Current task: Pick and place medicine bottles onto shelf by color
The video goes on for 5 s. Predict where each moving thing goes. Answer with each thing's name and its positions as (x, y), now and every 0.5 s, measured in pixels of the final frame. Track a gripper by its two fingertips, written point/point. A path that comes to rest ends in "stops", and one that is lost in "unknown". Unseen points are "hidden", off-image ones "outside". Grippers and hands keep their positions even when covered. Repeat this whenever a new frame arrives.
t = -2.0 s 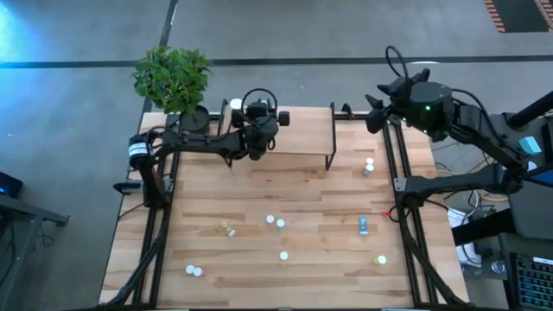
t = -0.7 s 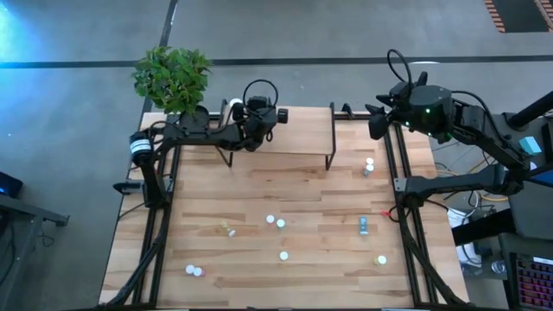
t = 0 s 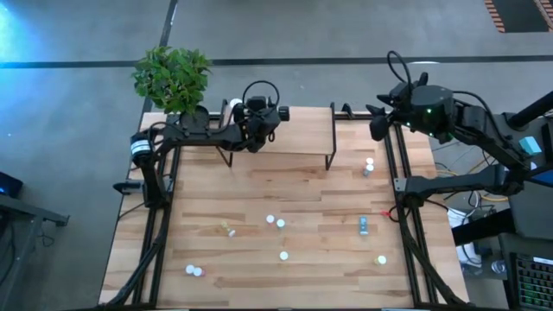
yellow bottle with white cap: hidden hidden hidden hidden (278, 98) (278, 100) (279, 103) (281, 105) (283, 105) (288, 107) (296, 109)
robot's left gripper: (262, 96)/(268, 96) (281, 96)/(286, 99) (277, 101)/(280, 106) (272, 103)/(275, 108) (272, 95)/(274, 100) (292, 98)/(291, 104) (288, 98)/(287, 105) (287, 98)/(286, 105) (291, 98)/(290, 105) (290, 96)/(290, 102) (277, 98)/(280, 111)
robot's right gripper: (366, 107)/(375, 99) (367, 109)/(376, 100) (372, 114)/(381, 105) (374, 113)/(382, 104) (372, 111)/(381, 103) (296, 128)/(297, 119) (273, 132)/(274, 120) (282, 117)/(285, 104) (278, 117)/(281, 105) (279, 113)/(281, 109) (292, 114)/(294, 108)

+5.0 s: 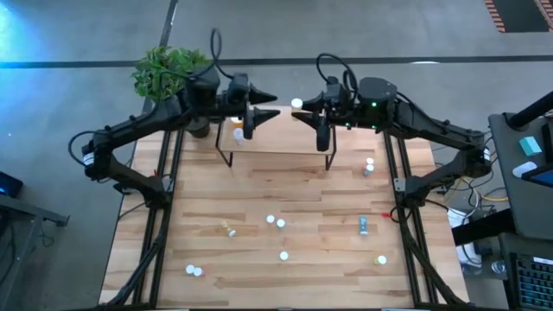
yellow bottle with white cap: (296, 109) (295, 109) (290, 111) (290, 111) (291, 111) (291, 111) (291, 111) (291, 111) (291, 111) (277, 108) (257, 106)
robot's left gripper: (277, 98)/(280, 111) (290, 105)/(291, 119) (299, 115)/(299, 128) (297, 114)/(297, 120) (297, 113)/(297, 118) (297, 116)/(297, 121) (297, 116)/(297, 122) (297, 116)/(297, 122) (297, 116)/(297, 121) (279, 115)/(282, 128) (232, 90)/(240, 103)
robot's right gripper: (292, 114)/(294, 108) (293, 113)/(295, 108) (286, 116)/(288, 110) (287, 115)/(288, 110) (289, 116)/(291, 107) (285, 114)/(288, 100) (287, 113)/(290, 103) (289, 113)/(291, 106) (289, 110)/(291, 105) (288, 103)/(290, 97) (252, 107)/(255, 102)

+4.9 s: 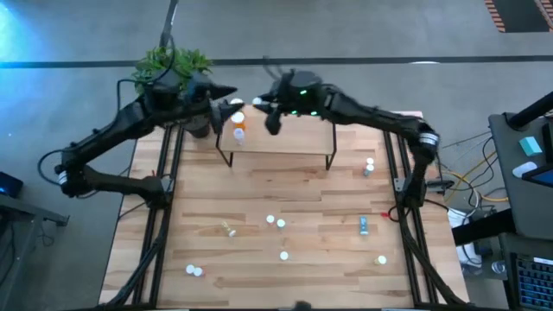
robot's left gripper: (239, 90)/(246, 104) (233, 104)/(242, 116) (230, 98)/(240, 110) (223, 87)/(236, 97) (224, 82)/(237, 93) (249, 87)/(259, 101) (277, 133)/(289, 148) (262, 167)/(275, 179) (213, 205)/(224, 218) (213, 217)/(222, 230) (205, 252)/(210, 267)
robot's right gripper: (256, 103)/(259, 97) (251, 109)/(254, 104) (252, 106)/(254, 102) (253, 108)/(258, 101) (268, 94)/(274, 86) (307, 122)/(311, 110) (325, 179)/(326, 168) (310, 199)/(310, 189) (291, 213)/(292, 205) (283, 202)/(286, 195) (295, 196)/(298, 188)

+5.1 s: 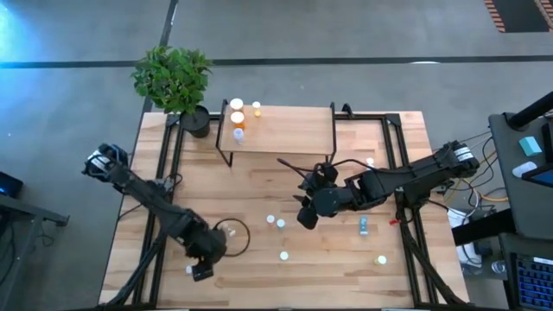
robot's left gripper: (202, 255)/(205, 271) (198, 261)/(194, 279) (200, 263)/(197, 281) (199, 266)/(197, 279) (200, 265)/(198, 277) (200, 267)/(198, 277) (205, 269)/(204, 276) (228, 231)/(230, 237) (250, 162)/(254, 166) (259, 124)/(262, 128) (255, 120)/(258, 124)
robot's right gripper: (294, 195)/(298, 188) (293, 195)/(297, 187) (293, 195)/(297, 187) (293, 193)/(296, 185) (293, 193)/(296, 185) (292, 191)/(296, 184) (295, 186)/(299, 178) (332, 168)/(336, 161) (352, 164)/(357, 156) (353, 162)/(359, 156) (353, 159)/(359, 153)

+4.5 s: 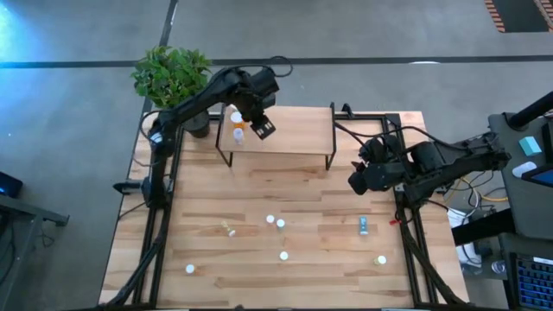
robot's left gripper: (259, 124)/(262, 128) (255, 120)/(258, 124) (253, 117)/(256, 121) (254, 116)/(257, 120) (254, 114)/(257, 120) (251, 107)/(257, 117) (233, 102)/(240, 112) (228, 170)/(233, 182) (196, 258)/(197, 273) (190, 260)/(192, 274) (191, 261)/(193, 275)
robot's right gripper: (353, 162)/(359, 156) (353, 159)/(359, 153) (354, 155)/(360, 149) (354, 155)/(360, 149) (354, 154)/(360, 148) (354, 154)/(360, 148) (353, 154)/(359, 148) (352, 155)/(358, 149) (340, 154)/(345, 147) (337, 156)/(342, 149) (337, 157)/(342, 150)

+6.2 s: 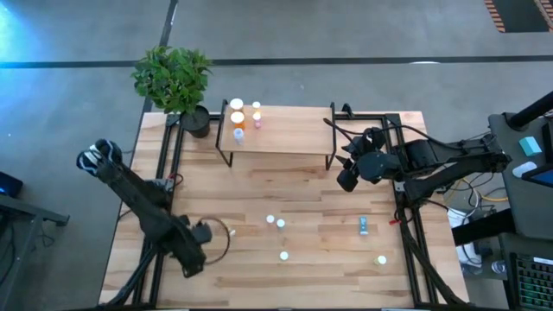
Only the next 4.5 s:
robot's left gripper: (194, 251)/(195, 257) (208, 204)/(211, 209) (245, 158)/(246, 163) (259, 135)/(260, 140) (252, 127)/(253, 132) (248, 130)/(250, 135) (250, 129)/(252, 135) (252, 129)/(254, 135) stops

